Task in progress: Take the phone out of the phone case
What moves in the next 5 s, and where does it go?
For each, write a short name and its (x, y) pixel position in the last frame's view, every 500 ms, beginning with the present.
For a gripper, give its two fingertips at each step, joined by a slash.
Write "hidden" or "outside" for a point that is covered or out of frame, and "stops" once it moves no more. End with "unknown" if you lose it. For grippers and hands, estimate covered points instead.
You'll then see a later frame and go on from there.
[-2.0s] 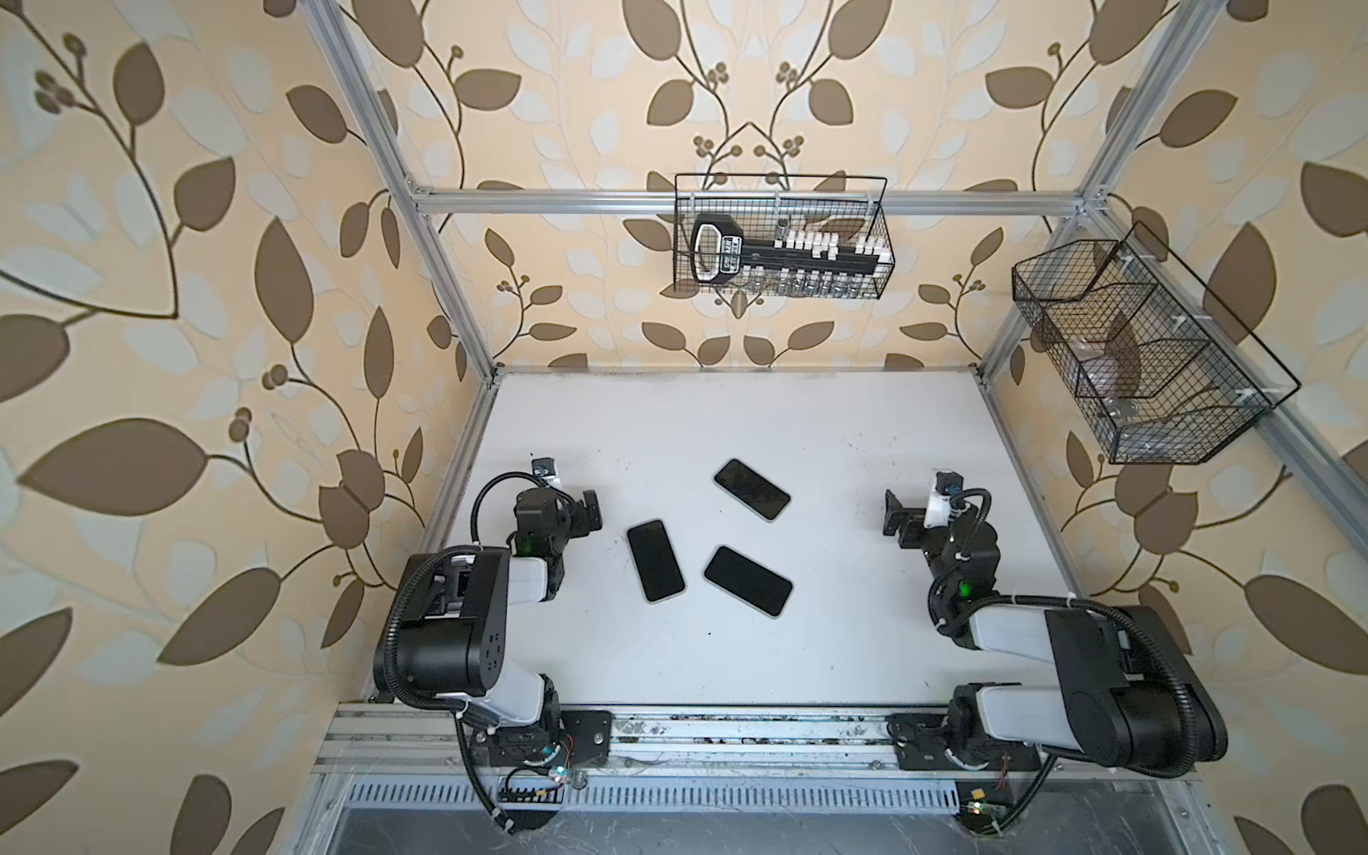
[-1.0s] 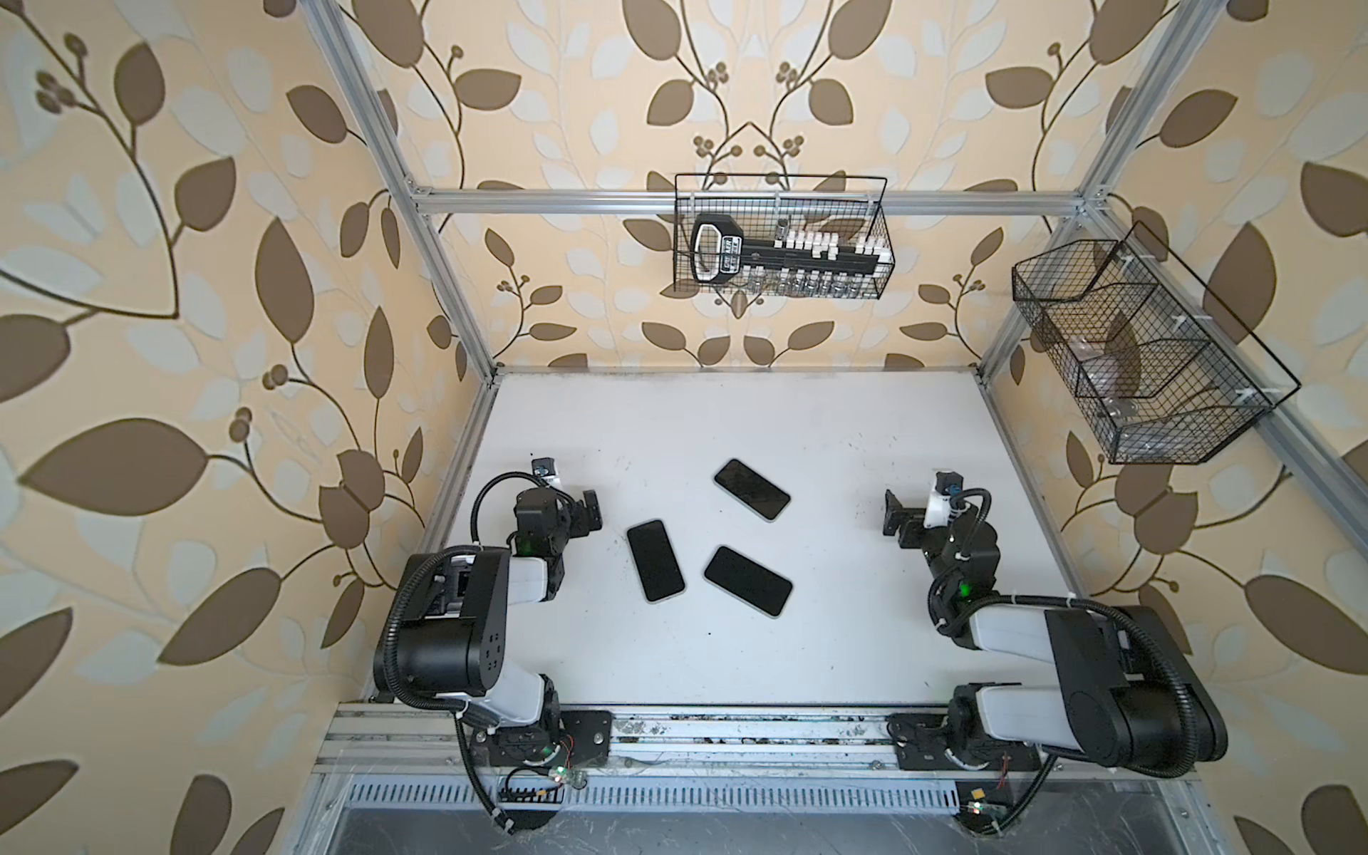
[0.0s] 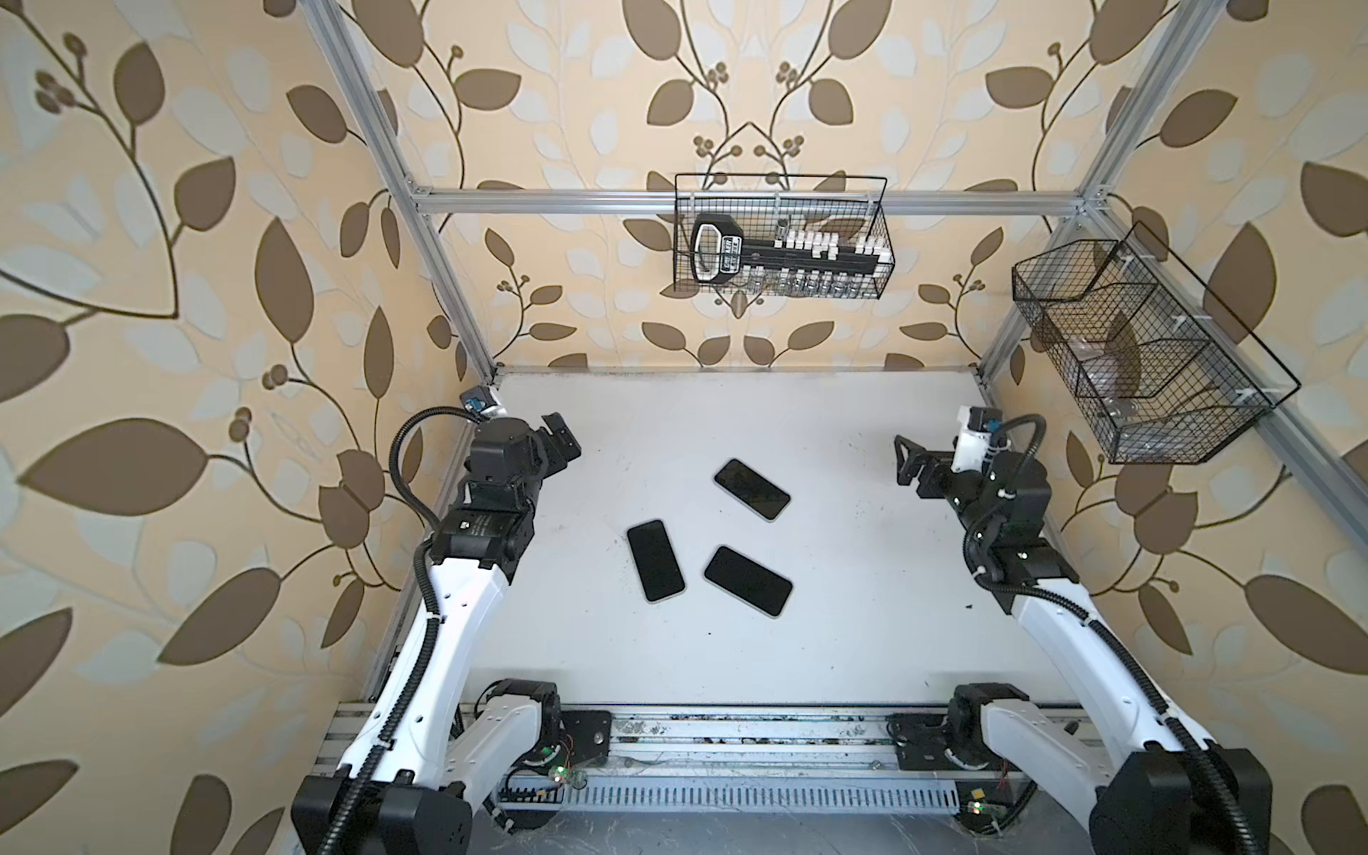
left gripper: (554, 415)/(575, 449) (579, 438)/(594, 477) (558, 436)/(577, 472) (562, 434)/(581, 468) (558, 432)/(579, 466) (560, 436)/(579, 470) (560, 436)/(579, 470) (558, 439)/(579, 473) (559, 446)/(585, 475) (586, 450)/(613, 477) (650, 453)/(676, 478)
right gripper: (898, 438)/(900, 477) (757, 466)/(772, 498) (735, 494)/(752, 519) (740, 496)/(757, 522) (742, 496)/(759, 522) (739, 494)/(757, 519) (737, 492)/(755, 515) (738, 492)/(755, 515) (742, 494)/(759, 515) (752, 495)/(766, 515) (756, 497)/(769, 513)

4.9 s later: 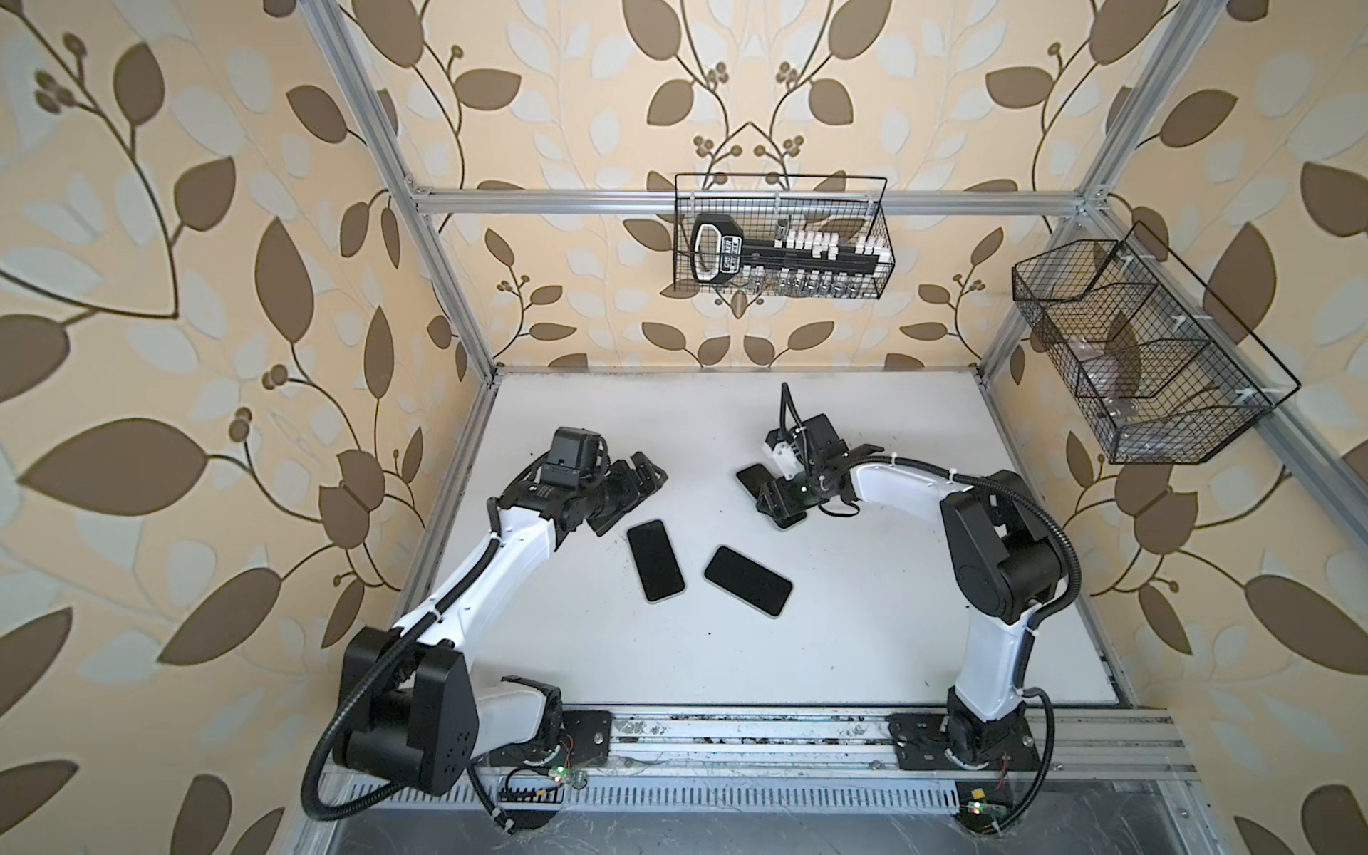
black phone in pale case: (772, 494) (767, 489) (762, 486) (758, 492) (757, 494) (758, 487) (767, 445) (767, 440) stops
left gripper: (639, 453)/(665, 479) (681, 452)/(705, 476) (712, 451)/(735, 475) (713, 451)/(735, 475) (723, 459)/(733, 473) (731, 459)/(734, 468) (733, 426)/(737, 436) (733, 421)/(737, 432) stops
right gripper: (757, 498)/(769, 515) (754, 493)/(767, 509) (752, 491)/(764, 505) (748, 496)/(760, 509) (749, 493)/(762, 509) (769, 477)/(781, 502) (798, 487)/(806, 498) (791, 488)/(799, 500) (777, 477)/(782, 490) (771, 472)/(773, 482) (770, 471)/(772, 480)

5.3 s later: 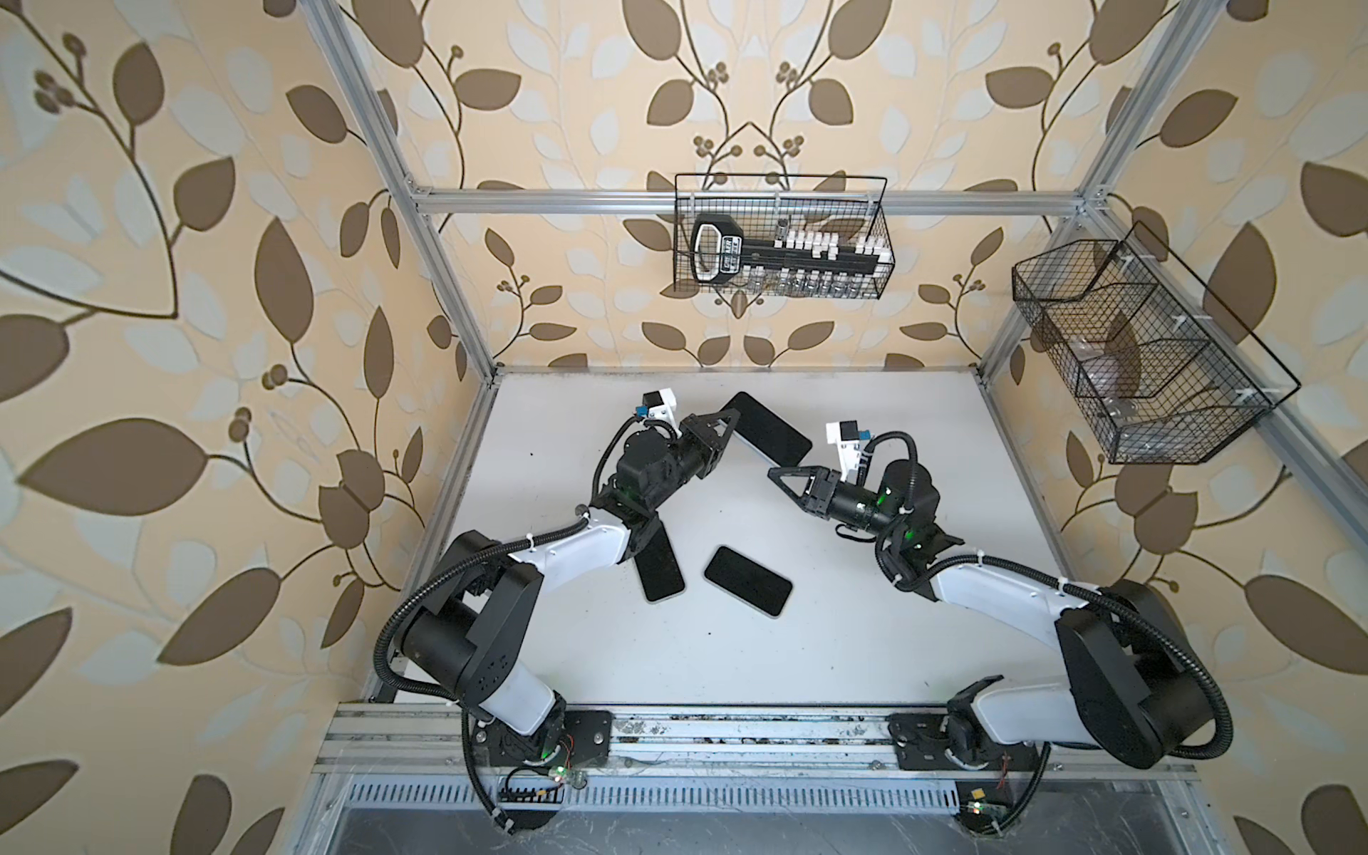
black phone in pale case: (767, 430) (767, 430) (767, 427) (767, 425) (767, 427) (768, 434) (738, 435) (724, 445) (735, 457) (739, 449) (742, 443)
left gripper: (735, 413)/(737, 423) (735, 410)/(737, 421) (735, 410)/(737, 421) (733, 408)/(735, 419) (733, 414)/(735, 425) (734, 416)/(735, 427) (713, 407)/(711, 420) (709, 412)/(706, 424) (731, 419)/(727, 430) (733, 411)/(729, 421) (735, 405)/(731, 415)
right gripper: (769, 470)/(772, 479) (769, 470)/(772, 479) (772, 466)/(774, 475) (772, 464)/(774, 472) (772, 466)/(773, 475) (777, 472)/(773, 482) (802, 467)/(781, 485) (803, 456)/(782, 485) (793, 457)/(780, 492) (779, 473)/(764, 500) (767, 486)/(750, 507)

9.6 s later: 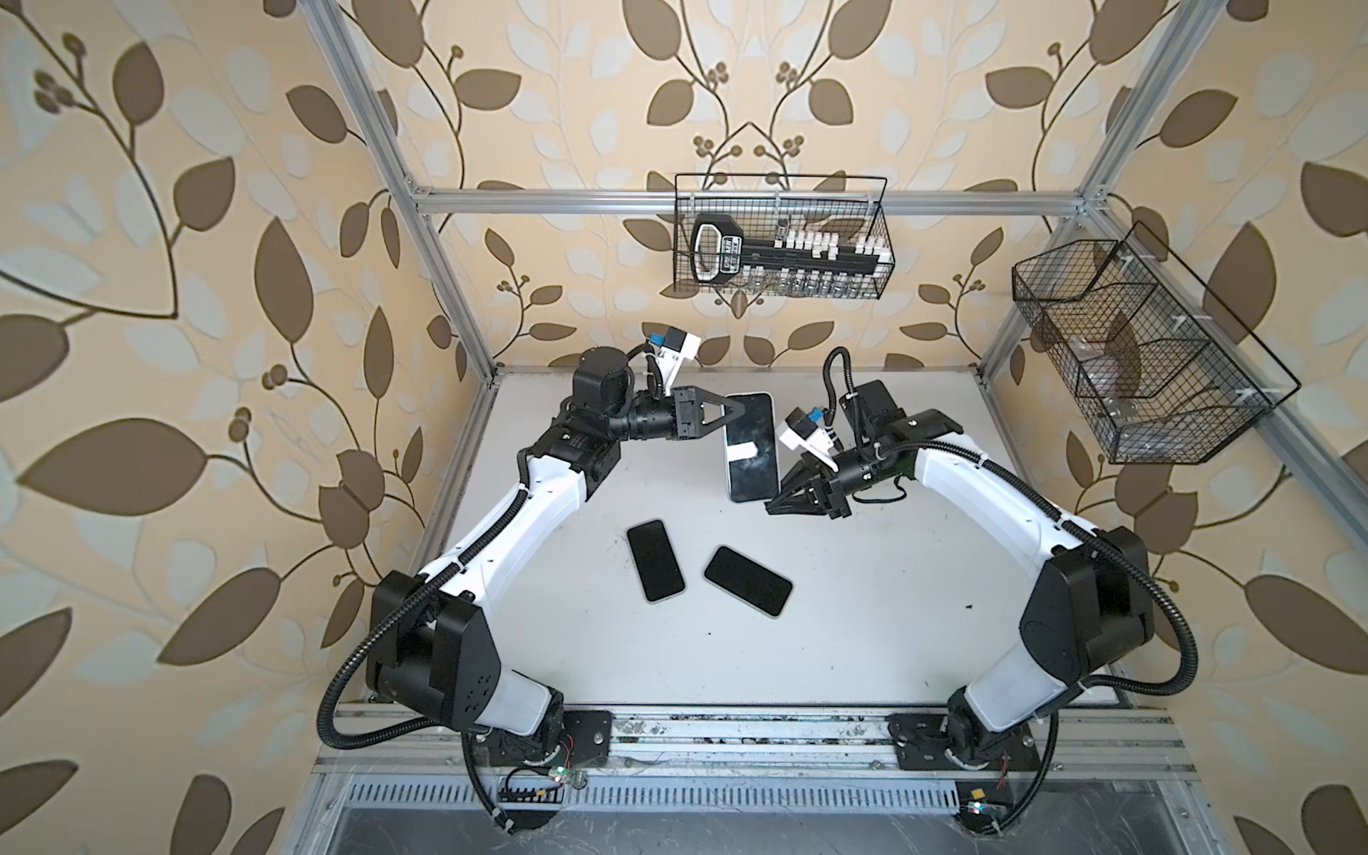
left gripper: (742, 406)/(737, 417) (743, 404)/(739, 415) (741, 401)/(737, 412) (738, 397)/(734, 408) (746, 398)/(742, 410) (742, 404)/(739, 416) (725, 410)/(722, 423) stops
right gripper: (769, 500)/(767, 511) (769, 498)/(767, 509) (767, 495)/(766, 504) (765, 490)/(765, 498) (776, 484)/(774, 493) (791, 476)/(784, 488) (806, 469)/(790, 483) (805, 467)/(791, 480) (793, 469)/(788, 479) stops

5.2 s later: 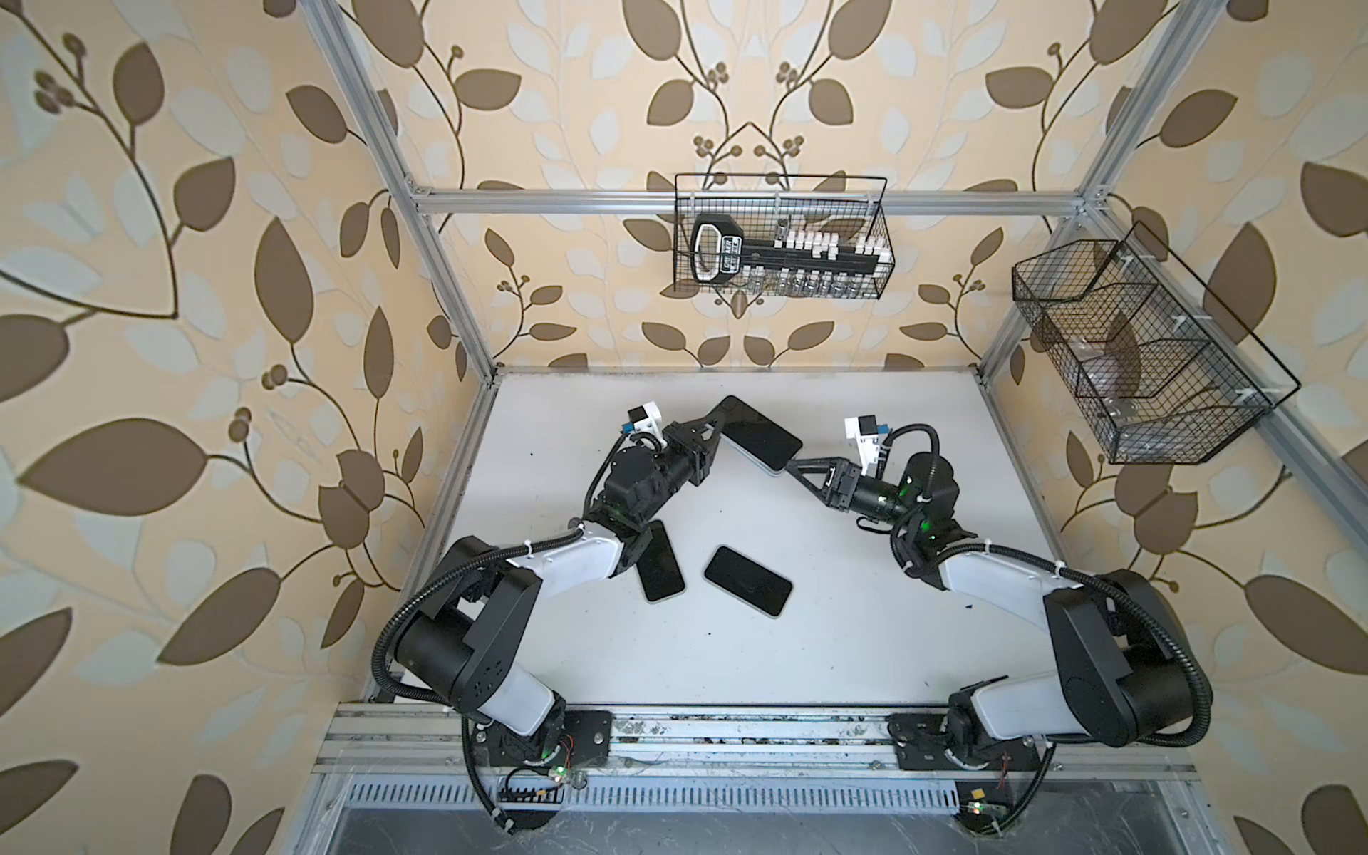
black phone in pale case: (755, 434) (761, 430) (767, 425) (769, 425) (769, 422) (780, 427) (788, 431) stops
left gripper: (722, 417)/(725, 427) (728, 411)/(730, 422) (733, 406)/(735, 417) (735, 406)/(737, 417) (735, 402)/(737, 413) (747, 406)/(746, 417) (756, 407)/(754, 419) stops
right gripper: (789, 462)/(789, 470) (797, 461)/(797, 469) (806, 460)/(806, 468) (800, 461)/(800, 470) (798, 458)/(798, 467) (815, 449)/(808, 466) (828, 445)/(817, 467) stops

